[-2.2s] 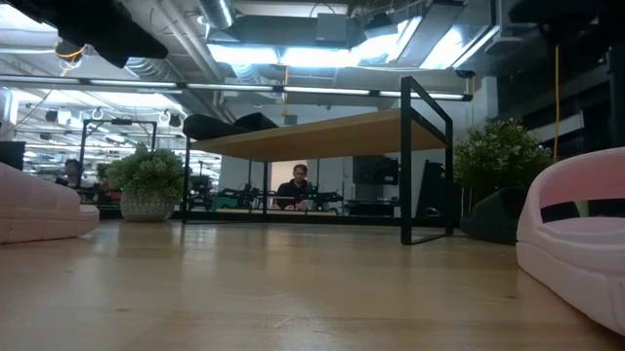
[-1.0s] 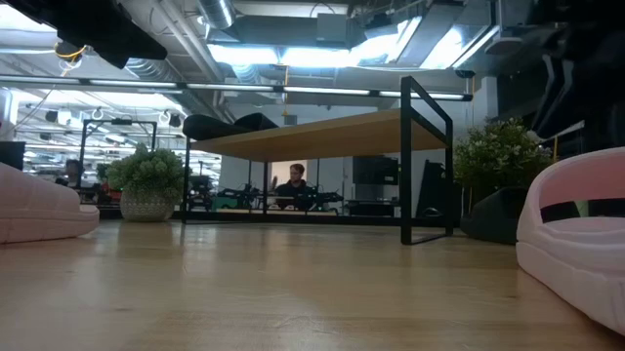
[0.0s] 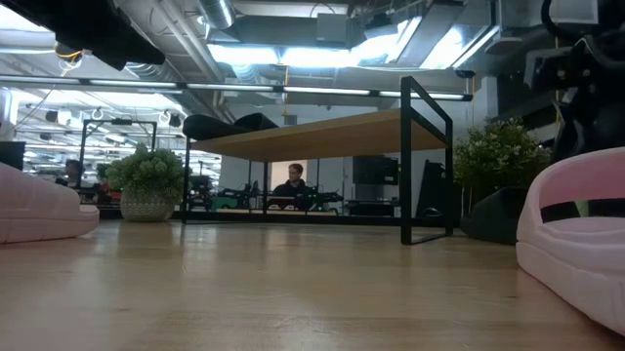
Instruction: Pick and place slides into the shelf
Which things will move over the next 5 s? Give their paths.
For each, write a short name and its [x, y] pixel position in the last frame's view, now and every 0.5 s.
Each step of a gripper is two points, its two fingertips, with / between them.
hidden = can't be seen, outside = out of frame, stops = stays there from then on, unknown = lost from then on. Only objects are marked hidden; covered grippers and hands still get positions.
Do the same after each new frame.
black slide sandal: [527, 218] [527, 218] [527, 218] [529, 218] [534, 218] [546, 197] [557, 151] [546, 80] [530, 52] [502, 29] [456, 10]
robot's right gripper: [561, 188]/[554, 174] [539, 192]/[533, 180] [532, 198]/[526, 187] [529, 200]/[523, 189] [532, 199]/[531, 198] [531, 190]/[531, 189] [539, 128]/[539, 128] [535, 65]/[535, 65] [531, 24]/[531, 24] outside outside

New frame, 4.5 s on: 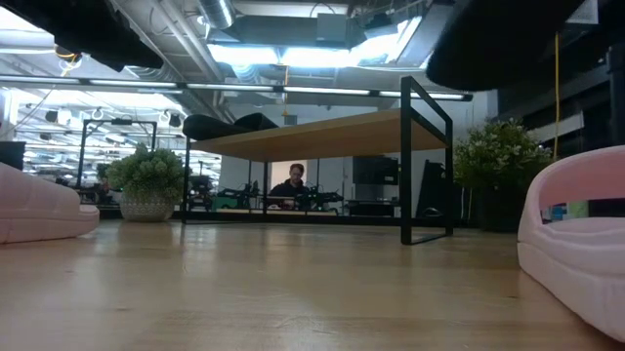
black slide sandal: [502, 29] [456, 10] [414, 26] [362, 48] [341, 70] [328, 84] [315, 98] [305, 106] [300, 108] [304, 108] [309, 108]
robot's right gripper: outside outside [428, 5]/[428, 5] [370, 40]/[370, 40] [350, 63]/[350, 63] [342, 76]/[342, 76] [325, 92]/[325, 92] [316, 103]/[316, 103] [314, 105]/[315, 105] [321, 106]/[322, 106] [323, 106]/[324, 105]

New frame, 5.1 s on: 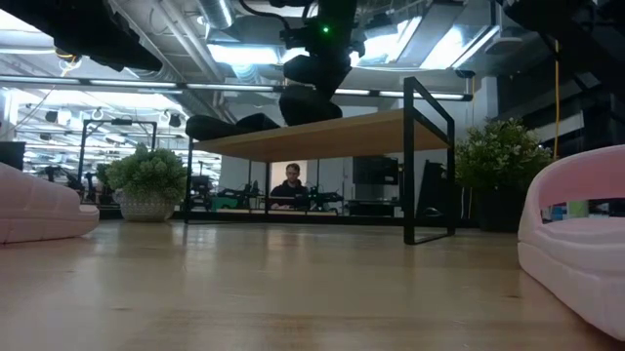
robot's left gripper: [160, 68]/[160, 68] [160, 68]/[160, 68] [160, 68]/[160, 68] [160, 68]/[160, 68] [160, 68]/[160, 68] [162, 65]/[162, 65] [194, 57]/[194, 57] [227, 38]/[227, 38] [278, 51]/[278, 51] [303, 66]/[303, 66] [299, 74]/[302, 78]
robot's right gripper: [323, 106]/[324, 105] [320, 108]/[323, 105] [312, 107]/[319, 101] [306, 110]/[317, 103] [308, 63]/[320, 60] [356, 1]/[357, 2] [380, 15]/[380, 15] [417, 22]/[417, 22] [420, 18]/[420, 19] [437, 69]/[437, 69] [438, 71]/[438, 71]

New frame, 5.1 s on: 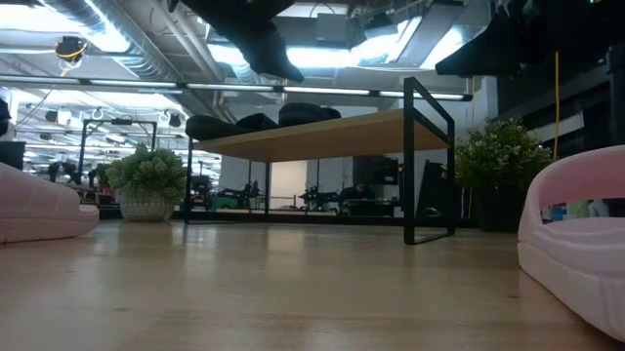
black slide sandal: [310, 116] [310, 116] [309, 116] [308, 116] [305, 117] [303, 116] [292, 108] [282, 108] [275, 113] [271, 114] [267, 116]
robot's left gripper: [298, 75]/[301, 79] [298, 101]/[300, 107] [295, 109]/[297, 115] [297, 114]/[299, 119] [295, 116]/[295, 116] [297, 111]/[297, 111] [290, 97]/[290, 97] [285, 97]/[285, 97] [281, 104]/[281, 104] [278, 108]/[278, 108] [272, 111]/[272, 112]
robot's right gripper: [438, 70]/[438, 71] [434, 57]/[434, 57] stops

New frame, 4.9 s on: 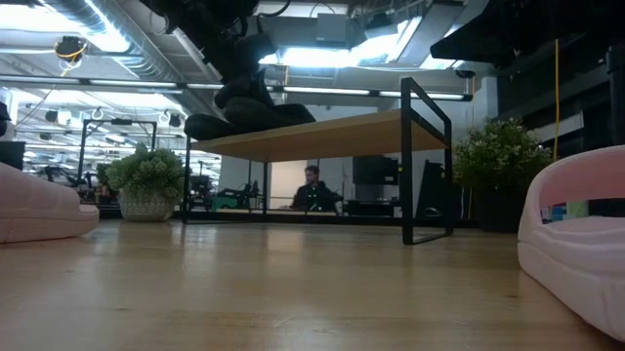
robot's left gripper: [272, 112]/[272, 112] [270, 110]/[269, 114] [272, 107]/[270, 112] [270, 107]/[268, 113] [269, 105]/[267, 113] [266, 87]/[264, 96] [243, 30]/[243, 36] [213, 18]/[214, 18] [213, 24]/[210, 21] [206, 20]/[199, 12] outside
robot's right gripper: [432, 53]/[432, 54] [432, 53]/[432, 54] [432, 53]/[432, 54] [432, 53]/[432, 54] [432, 52]/[432, 54] [432, 52]/[432, 54] [433, 51]/[433, 53] [432, 47]/[432, 49] [434, 23]/[434, 24] outside outside

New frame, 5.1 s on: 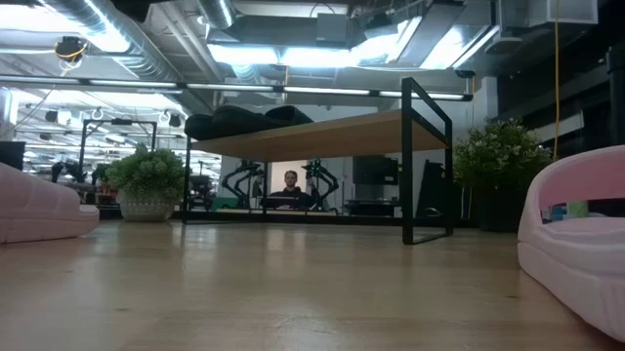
pink slide sandal: [589, 240] [589, 240] [589, 240] [589, 240] [589, 240] [590, 241] [595, 235] [595, 217] [587, 182] [532, 82] [430, 41]
robot's left gripper: outside outside [168, 29]/[155, 18] [166, 38]/[153, 28] [165, 45]/[151, 36] stops
robot's right gripper: outside outside outside outside outside outside outside outside outside [556, 58]/[556, 58] [451, 24]/[451, 24]

